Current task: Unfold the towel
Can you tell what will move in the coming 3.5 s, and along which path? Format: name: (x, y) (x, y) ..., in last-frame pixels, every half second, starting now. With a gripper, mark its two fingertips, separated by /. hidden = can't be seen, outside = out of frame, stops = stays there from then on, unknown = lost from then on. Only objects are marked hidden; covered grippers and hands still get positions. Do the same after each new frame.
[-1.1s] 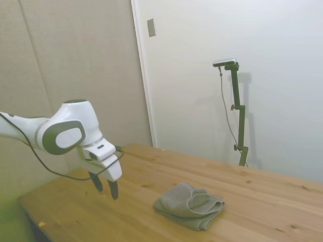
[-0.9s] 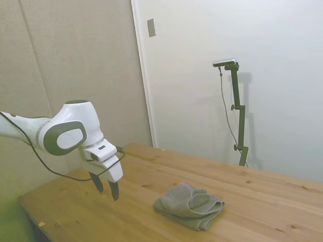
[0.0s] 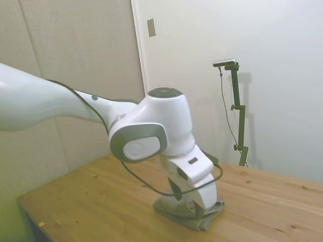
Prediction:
gray towel: (189, 206) (189, 206) (189, 206) (189, 206) (189, 206) (187, 204) (181, 197) (176, 197)
gripper: (202, 218)/(183, 199) (205, 219)/(185, 202) (200, 220)/(181, 202) (200, 220)/(182, 203) (195, 217)/(186, 209) (188, 200)/(188, 200) (157, 163)/(157, 163) (137, 168)/(137, 168)

